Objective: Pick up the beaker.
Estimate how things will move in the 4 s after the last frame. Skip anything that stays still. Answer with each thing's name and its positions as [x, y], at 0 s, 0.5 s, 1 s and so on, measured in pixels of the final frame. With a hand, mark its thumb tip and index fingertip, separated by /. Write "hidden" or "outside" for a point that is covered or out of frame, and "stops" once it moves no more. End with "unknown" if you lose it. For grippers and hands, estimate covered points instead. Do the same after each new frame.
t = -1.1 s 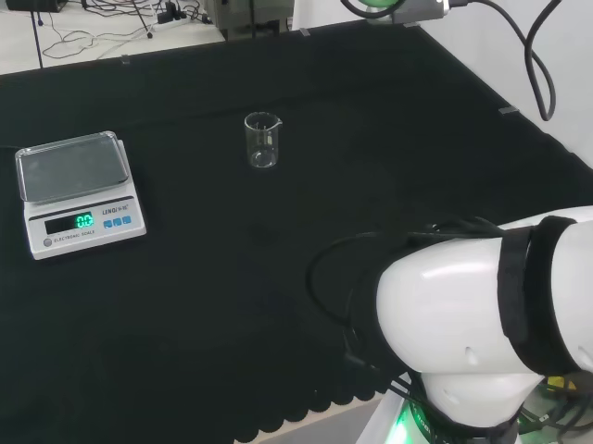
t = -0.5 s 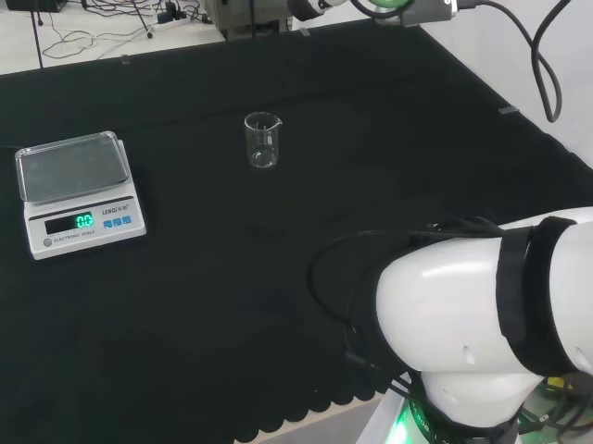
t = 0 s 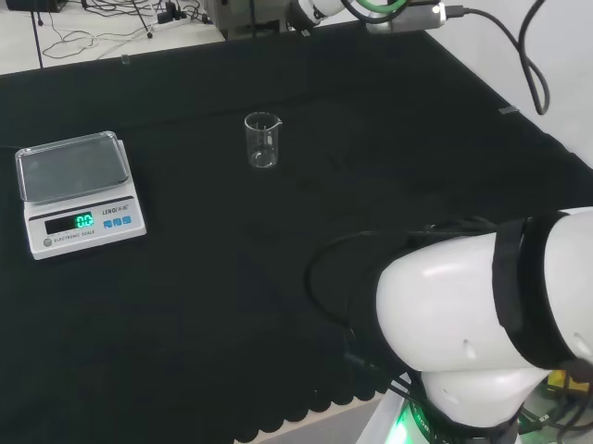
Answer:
white robot hand with black fingertips: [294, 29]/[350, 19] [284, 46]/[335, 39] [261, 72]/[312, 63] [236, 88]/[284, 78] [233, 108]/[279, 94] [235, 127]/[280, 110] [244, 141]/[287, 123] [248, 154]/[287, 132] [254, 162]/[284, 137]

